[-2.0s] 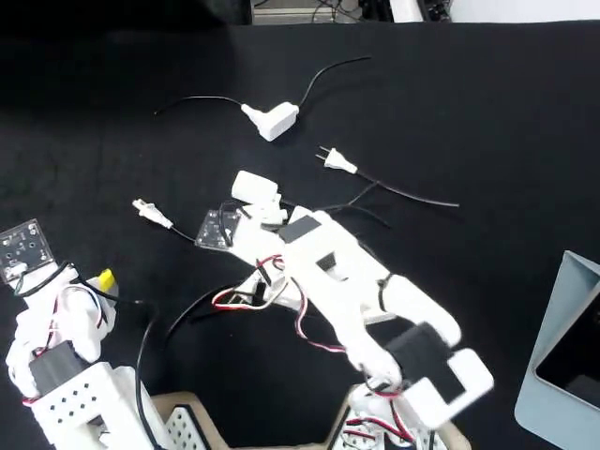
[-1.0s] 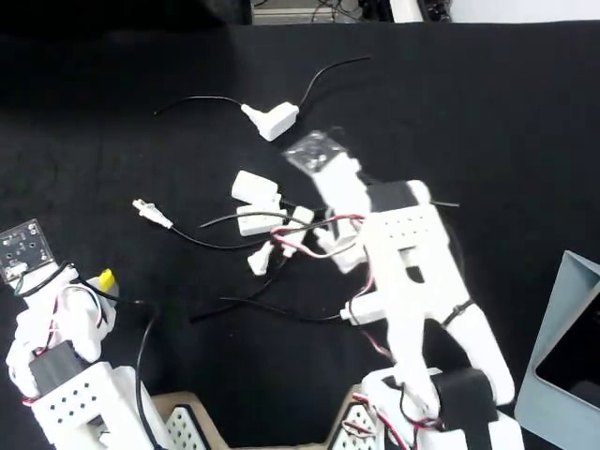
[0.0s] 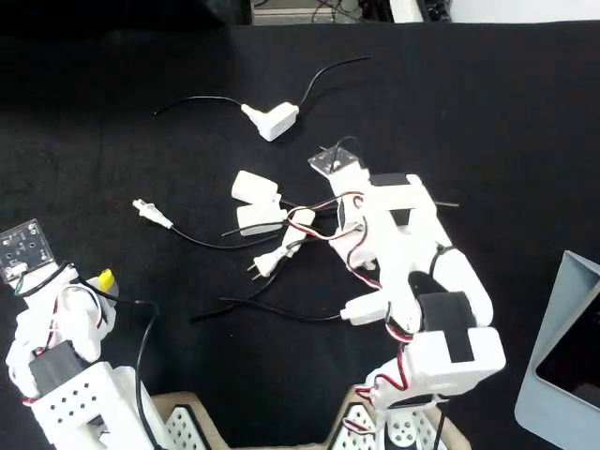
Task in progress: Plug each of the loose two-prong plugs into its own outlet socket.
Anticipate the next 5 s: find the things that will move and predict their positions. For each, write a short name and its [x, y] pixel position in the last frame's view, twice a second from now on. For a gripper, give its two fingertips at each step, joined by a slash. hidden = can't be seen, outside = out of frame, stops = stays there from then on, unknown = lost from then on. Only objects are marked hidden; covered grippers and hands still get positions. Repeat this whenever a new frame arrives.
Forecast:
white two-prong plug with black cord: [349, 229] [348, 225] [345, 225] [341, 226] [342, 226] [346, 226] [346, 226] [333, 219] [319, 213] [278, 209] [240, 219]
left gripper: [109, 271]/[94, 277] [117, 270]/[100, 275] [117, 270]/[100, 275] [117, 270]/[100, 275] [117, 270]/[100, 275] [117, 270]/[100, 275] [117, 269]/[100, 274] [116, 265]/[97, 271] [115, 261]/[94, 268] [139, 224]/[101, 235] [196, 194]/[140, 204]
right gripper: [344, 236]/[355, 221] [343, 233]/[354, 218] [340, 233]/[352, 218] [337, 234]/[348, 219] [337, 234]/[349, 219] [341, 235]/[352, 220] [341, 234]/[353, 219] [327, 226]/[340, 213] [313, 219]/[328, 207] [271, 213]/[287, 202] [231, 222]/[248, 210]

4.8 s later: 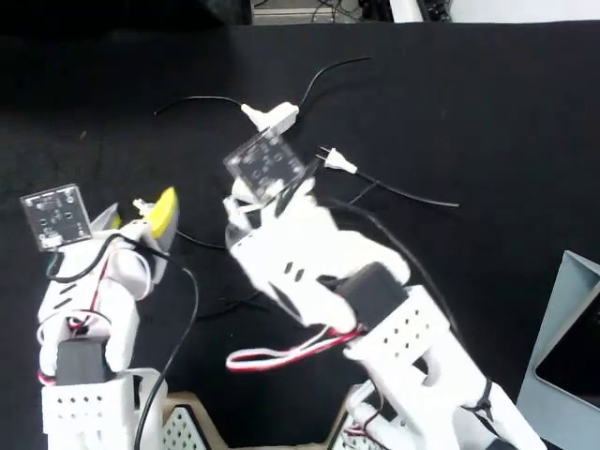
white two-prong plug with black cord: [240, 214] [240, 228] [242, 232] [294, 212] hidden hidden hidden hidden hidden hidden hidden
white outlet socket with black cord: hidden hidden [261, 218] [261, 218] [261, 218] [264, 218] [266, 217] [266, 212] [270, 207] [274, 203] [273, 203]
white outlet socket with black cord: [255, 188] hidden hidden [255, 188] [255, 188] [255, 188] [255, 188] [256, 188] hidden hidden [257, 176]
left gripper: [172, 188]/[117, 204] [231, 203]/[174, 203] [202, 212]/[143, 214] [178, 215]/[131, 210] [217, 215]/[181, 194] [240, 214]/[214, 187] [250, 214]/[228, 187] [259, 222]/[239, 196] [264, 223]/[247, 200] [238, 226]/[223, 209] [171, 241]/[153, 235]
right gripper: [231, 216]/[248, 203] [232, 233]/[248, 219] [232, 237]/[248, 223] [286, 215]/[306, 205] [329, 211]/[348, 206] [342, 209]/[361, 205] [343, 208]/[362, 204] [343, 208]/[362, 204] [343, 208]/[362, 204] [331, 204]/[350, 200] [301, 194]/[319, 188]

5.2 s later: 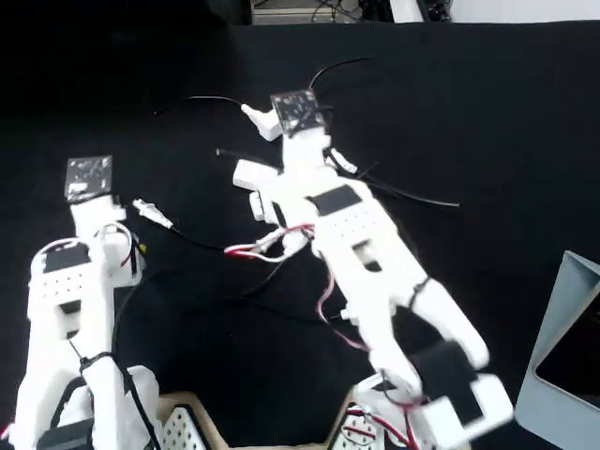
white two-prong plug with black cord: [266, 244] [266, 244] [266, 244] [266, 244] [266, 244] [269, 241] [280, 228] [279, 221] stops
white outlet socket with black cord: [273, 202] [273, 202] [273, 202] [273, 202] [273, 202] [274, 194] [279, 161] hidden hidden hidden hidden
white outlet socket with black cord: [367, 307] [367, 307] [367, 307] [367, 307] hidden hidden [369, 293] [367, 290] [367, 290] [367, 290] hidden
right gripper: [289, 189]/[307, 184] [282, 191]/[300, 186] [275, 193]/[293, 187] [268, 195]/[286, 189] [266, 195]/[283, 189] [265, 187]/[283, 181] [286, 146]/[304, 140] [338, 106]/[358, 102] [324, 117]/[345, 108] [306, 139]/[329, 129] [283, 179]/[311, 173]

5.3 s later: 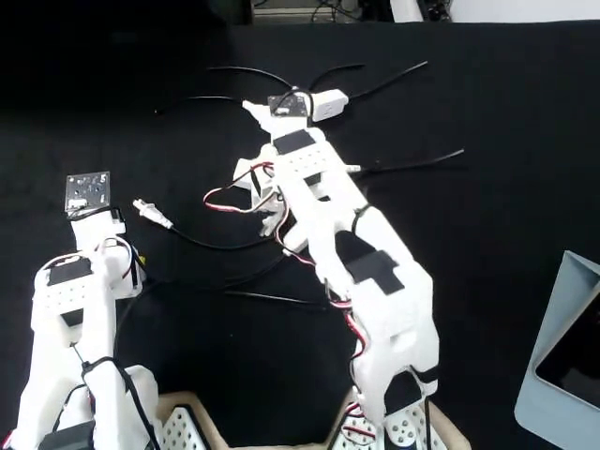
white two-prong plug with black cord: [274, 221] [277, 227] [268, 228] [272, 230] [275, 232] [280, 238] [275, 232] [262, 229] [246, 228] [232, 233] [229, 251]
left gripper: [144, 260]/[125, 257] [144, 260]/[125, 257] [144, 260]/[125, 257] [144, 260]/[125, 257] [144, 260]/[125, 257] [144, 260]/[125, 257] [144, 260]/[125, 257] [155, 233]/[131, 234] [168, 200]/[140, 206] [186, 178]/[154, 186] [216, 196]/[183, 196]
right gripper: [270, 202]/[300, 200] [270, 218]/[295, 215] [262, 229]/[284, 222] [265, 232]/[284, 225] [268, 236]/[285, 227] [273, 243]/[289, 233] [269, 238]/[284, 228] [255, 235]/[270, 224] [240, 234]/[256, 221] [226, 238]/[242, 224] [223, 257]/[238, 242]

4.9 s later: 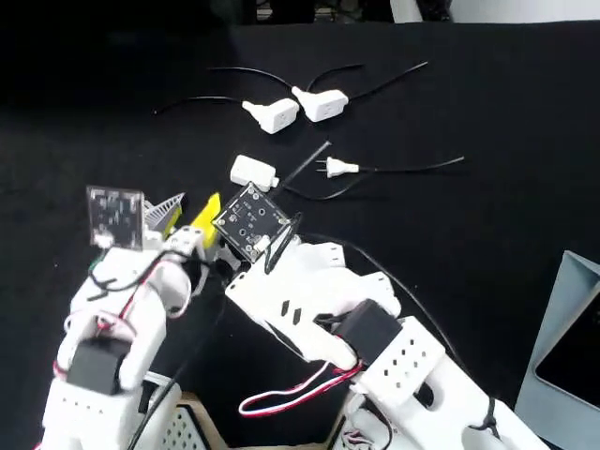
white two-prong plug with black cord: [225, 255] [247, 237] [281, 220] [333, 204] [385, 189] [406, 183] [403, 182] [375, 187] [340, 194] hidden [269, 217]
left gripper: [217, 194]/[185, 194] [209, 205]/[176, 203] [221, 221]/[190, 216] [264, 247]/[240, 234] [308, 273]/[290, 252] [319, 274]/[304, 252] [297, 259]/[282, 241] [259, 247]/[236, 231] [208, 247]/[176, 238] [178, 261]/[144, 258] [178, 264]/[144, 260]
right gripper: [218, 261]/[233, 246] [239, 244]/[255, 228] [273, 227]/[289, 212] [326, 212]/[343, 198] [379, 197]/[397, 185] [400, 191]/[419, 179] [397, 191]/[416, 179] [370, 195]/[388, 183] [312, 209]/[328, 195] [277, 218]/[292, 204] [268, 223]/[282, 209]

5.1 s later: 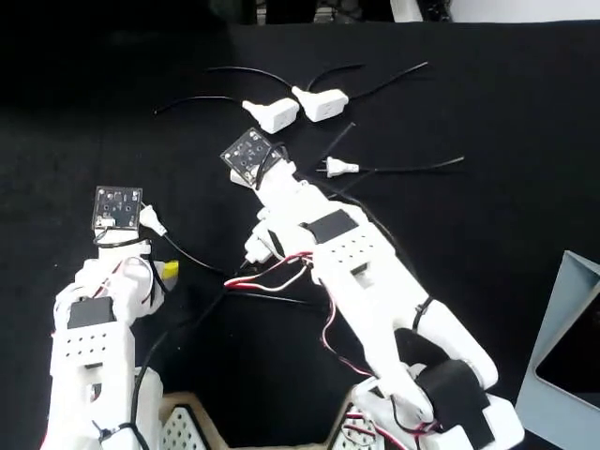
white two-prong plug with black cord: [269, 217] hidden hidden hidden hidden [290, 231] [288, 230] hidden hidden hidden hidden
white outlet socket with black cord: [267, 239] [271, 245] [274, 249] [275, 249] [275, 250] [277, 250] [277, 248] hidden hidden hidden hidden
left gripper: [178, 264]/[144, 261] [178, 264]/[144, 261] [178, 264]/[144, 261] [178, 265]/[145, 261] [181, 265]/[147, 261] [209, 263]/[175, 254] [260, 263]/[230, 244] [290, 253]/[261, 230] [262, 194]/[235, 178] [234, 135]/[209, 125] [217, 100]/[193, 94]
right gripper: [266, 224]/[280, 210] [277, 231]/[291, 218] [284, 238]/[298, 225] [284, 240]/[300, 226] [283, 234]/[304, 218] [292, 222]/[319, 205] [348, 214]/[380, 203] [414, 199]/[448, 194] stops

